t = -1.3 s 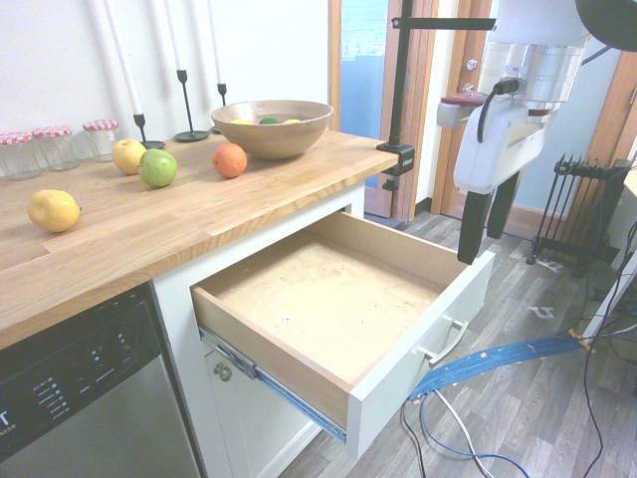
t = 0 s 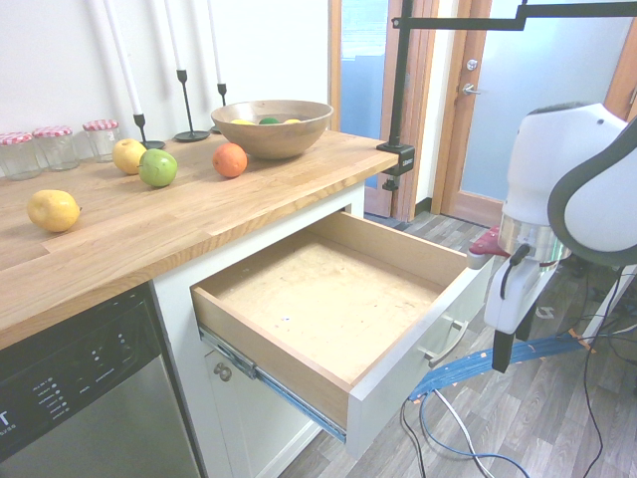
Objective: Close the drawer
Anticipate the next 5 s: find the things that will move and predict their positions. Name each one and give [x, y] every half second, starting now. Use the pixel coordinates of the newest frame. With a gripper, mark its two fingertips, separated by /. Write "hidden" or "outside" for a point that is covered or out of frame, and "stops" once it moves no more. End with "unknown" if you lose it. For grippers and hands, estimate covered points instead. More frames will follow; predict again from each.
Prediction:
white-fronted wooden drawer: [341, 321] [341, 321] [341, 321] [341, 321] [341, 321] [341, 321] [329, 313] [305, 299] [283, 286] [269, 278] [257, 271]
white robot gripper with black fingers: [499, 370]/[521, 340] [478, 381]/[500, 350] [457, 392]/[479, 359] [455, 387]/[472, 363] [457, 378]/[466, 367] [456, 371]/[462, 365] [438, 358]/[443, 354] [401, 340]/[407, 337] [367, 322]/[373, 320] [344, 309]/[350, 307] [322, 300]/[328, 298]

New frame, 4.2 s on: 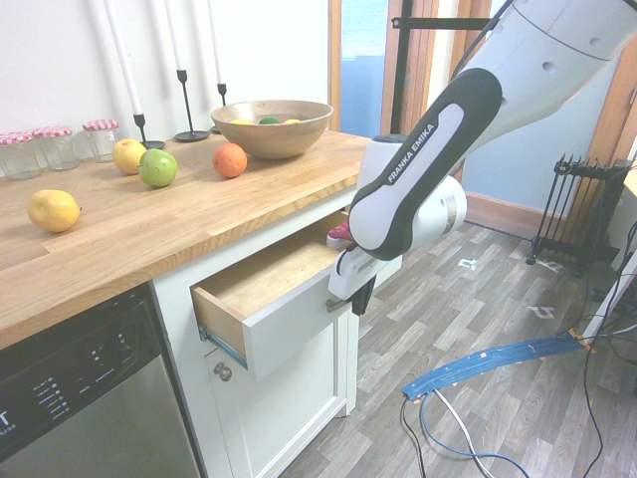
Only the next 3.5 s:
white-fronted wooden drawer: [276, 282] [264, 275] [252, 268] [247, 264] stops
white robot gripper with black fingers: [356, 315]/[362, 313] [335, 306]/[341, 304] [314, 297]/[320, 295] [306, 291]/[312, 289] [306, 290]/[311, 288] [333, 286]/[338, 284] [366, 281]/[373, 279] [393, 277]/[400, 275]

